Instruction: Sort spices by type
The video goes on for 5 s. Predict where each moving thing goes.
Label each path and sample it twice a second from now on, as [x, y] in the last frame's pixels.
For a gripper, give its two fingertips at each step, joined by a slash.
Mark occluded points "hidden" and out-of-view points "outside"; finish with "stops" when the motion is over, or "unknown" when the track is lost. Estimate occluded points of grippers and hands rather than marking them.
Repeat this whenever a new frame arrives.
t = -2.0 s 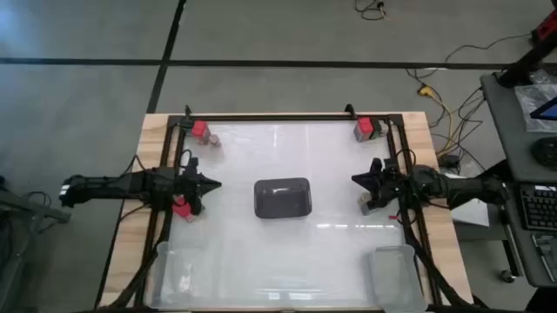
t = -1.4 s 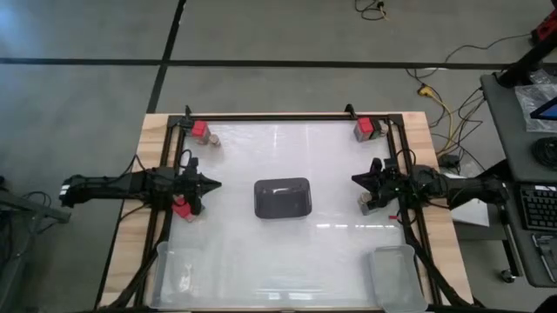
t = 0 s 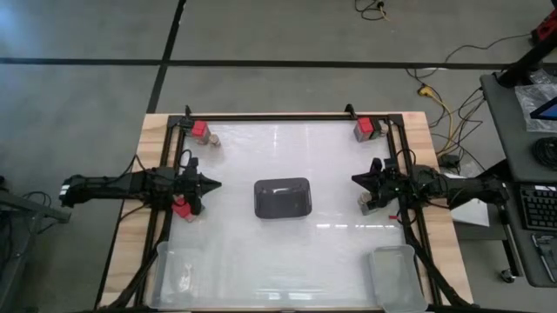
robot's left gripper: [222, 185]/[222, 185] [222, 185]/[222, 185] [222, 185]/[222, 185] [222, 185]/[222, 185] [223, 178]/[223, 179] [212, 153]/[212, 153] [204, 155]/[208, 159] [189, 170]/[204, 183] [184, 185]/[198, 200] [184, 189]/[198, 204] [186, 193]/[198, 209]

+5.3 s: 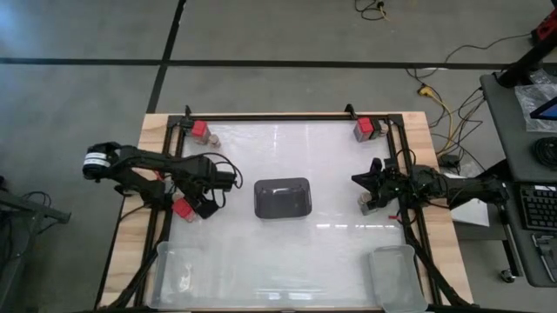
robot's left gripper: [187, 195]/[198, 210] [193, 194]/[201, 206] [221, 185]/[225, 201] [237, 181]/[239, 198] [255, 182]/[256, 198] [263, 188]/[263, 204] [262, 189]/[262, 204] [262, 191]/[263, 206] [261, 192]/[261, 207] [262, 194]/[259, 209] [274, 190]/[263, 201]

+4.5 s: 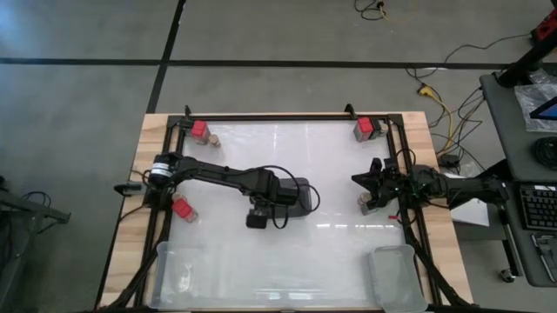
robot's left gripper: [262, 194]/[259, 209] [274, 190]/[263, 201] [278, 199]/[263, 202] [279, 202]/[264, 204] [277, 205]/[261, 206] [277, 206]/[262, 208] [279, 208]/[261, 209] [282, 206]/[264, 208] [298, 192]/[287, 206] [312, 185]/[308, 199] [317, 180]/[314, 195]

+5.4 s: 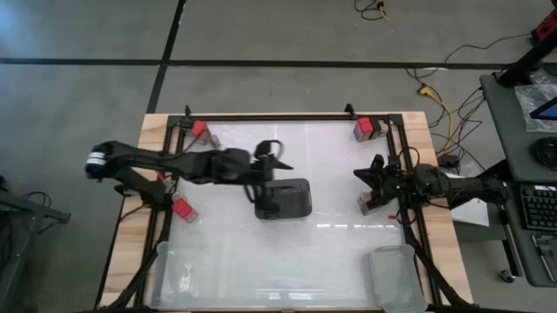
black-lidded spice jar: [370, 206] [370, 206] [370, 206] [370, 206] [370, 206] [370, 206] [370, 206] [357, 207] [332, 207] [296, 206] [294, 204]
robot's left gripper: [291, 168]/[292, 184] [285, 164]/[287, 179] [284, 167]/[286, 182] [284, 168]/[286, 183] [284, 168]/[286, 183] [284, 168]/[286, 183] [284, 168]/[286, 183] [274, 168]/[275, 184] [269, 168]/[270, 182] [255, 187]/[255, 200] [251, 188]/[249, 204]
robot's right gripper: [351, 174]/[351, 173] [353, 179]/[353, 176] [362, 200]/[361, 187] [376, 212]/[372, 200] [378, 211]/[374, 198] [376, 210]/[373, 198] [377, 211]/[373, 200] [374, 215]/[373, 209] [334, 207]/[333, 200] [301, 204]/[301, 197] [299, 201]/[299, 194]

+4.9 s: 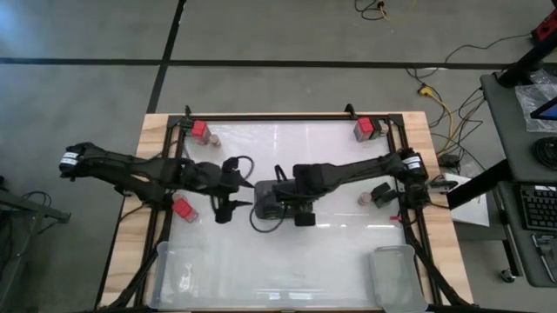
robot's left gripper: [253, 189]/[251, 204] [237, 171]/[238, 186] [231, 179]/[230, 195] [228, 185]/[226, 199] [227, 184]/[225, 199] [227, 184]/[225, 199] [225, 183]/[223, 198] [225, 185]/[222, 201] [230, 197]/[224, 213] [236, 199]/[230, 215] [242, 199]/[238, 215]
robot's right gripper: [299, 202]/[299, 195] [300, 203]/[300, 196] [296, 205]/[295, 198] [295, 205]/[295, 199] [298, 209]/[298, 201] [298, 213]/[297, 201] [297, 216]/[295, 204] [299, 211]/[297, 196] [333, 208]/[340, 189] [372, 208]/[375, 187] [383, 205]/[382, 184]

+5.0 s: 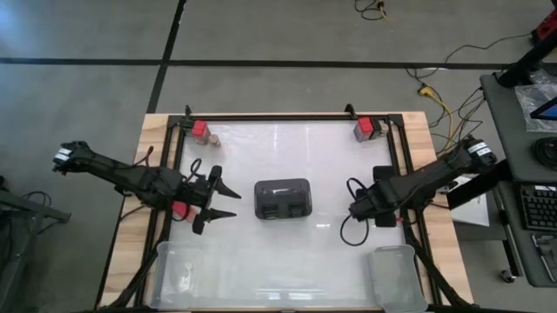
black-lidded spice jar: hidden hidden hidden hidden hidden hidden hidden hidden hidden [360, 177] [335, 177]
robot's left gripper: [242, 199]/[238, 215] [245, 201]/[241, 216] [245, 201]/[240, 216] [245, 201]/[240, 216] [244, 202]/[240, 217] [244, 204]/[239, 220] [244, 205]/[239, 220] [244, 205]/[239, 220] [243, 205]/[239, 220] [242, 205]/[238, 221] [228, 199]/[227, 212]
robot's right gripper: [383, 205]/[382, 184] [381, 197]/[382, 177] [382, 197]/[381, 177] [379, 191]/[380, 171] [379, 184]/[387, 166] [383, 189]/[386, 171] [381, 186]/[383, 175] [382, 183]/[383, 176] [382, 184]/[383, 178] [363, 176]/[364, 170] [324, 178]/[325, 171]

